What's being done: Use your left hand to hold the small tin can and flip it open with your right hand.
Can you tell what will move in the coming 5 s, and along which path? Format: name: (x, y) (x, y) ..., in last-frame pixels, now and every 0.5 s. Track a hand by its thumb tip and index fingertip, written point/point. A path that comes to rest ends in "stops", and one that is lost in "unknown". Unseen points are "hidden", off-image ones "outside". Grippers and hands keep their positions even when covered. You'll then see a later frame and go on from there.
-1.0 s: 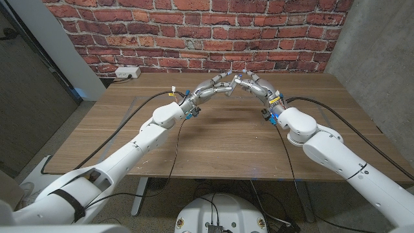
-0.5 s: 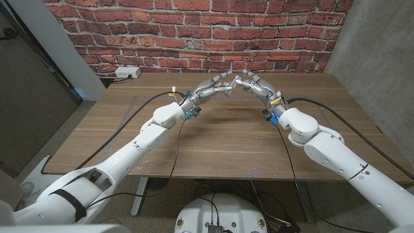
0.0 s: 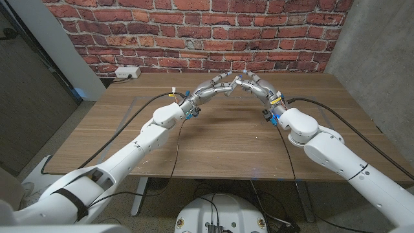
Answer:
left robot hand: (231, 89)/(231, 72) (229, 89)/(230, 73) (229, 90)/(230, 73) (229, 90)/(230, 74) (229, 89)/(230, 74) (228, 89)/(230, 74) (226, 89)/(229, 75) (225, 89)/(229, 75) (224, 89)/(228, 75) stops
right robot hand: (235, 81)/(243, 71) (234, 82)/(242, 71) (233, 83)/(242, 71) (234, 84)/(242, 72) (234, 84)/(242, 71) (233, 84)/(241, 70) (233, 84)/(239, 69) (232, 83)/(238, 68) (232, 83)/(237, 68) stops

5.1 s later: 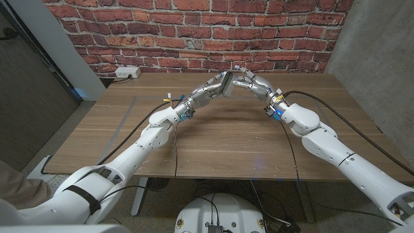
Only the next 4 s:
left robot hand: (221, 86)/(226, 72) (220, 85)/(224, 72) (219, 85)/(224, 73) (217, 85)/(223, 72) (215, 84)/(222, 73) (214, 84)/(220, 74) stops

